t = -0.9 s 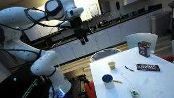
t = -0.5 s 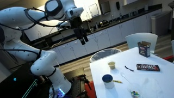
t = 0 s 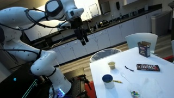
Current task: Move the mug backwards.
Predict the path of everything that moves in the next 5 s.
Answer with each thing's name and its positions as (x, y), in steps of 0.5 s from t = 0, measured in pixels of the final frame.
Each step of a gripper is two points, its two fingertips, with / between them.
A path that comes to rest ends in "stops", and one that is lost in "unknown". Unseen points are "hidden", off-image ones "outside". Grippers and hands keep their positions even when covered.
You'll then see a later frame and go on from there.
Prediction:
white mug with blue interior: (108, 81) (108, 81) (108, 81) (108, 81) (108, 81) (108, 81) (108, 81) (108, 82) (109, 83) (108, 74) (111, 64)
gripper: (85, 45)/(88, 42) (93, 64)/(92, 57) (96, 83)/(96, 74) (98, 83)/(98, 74) (102, 87)/(102, 78) (103, 88)/(103, 79) (105, 89)/(106, 80) (107, 89)/(108, 85) (108, 87)/(108, 87) (107, 80)/(107, 80) (110, 68)/(110, 68)

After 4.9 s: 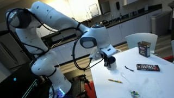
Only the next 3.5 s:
white mug with blue interior: (111, 63) (111, 64) (118, 61) (124, 57) (126, 59) (128, 61) stops
gripper: (110, 68)/(110, 67) (110, 69)/(110, 69) (120, 62)/(120, 61) (124, 60)/(124, 59) (126, 62)/(126, 62) (128, 64)/(128, 63) (129, 63)/(129, 59) (128, 53)/(127, 48)

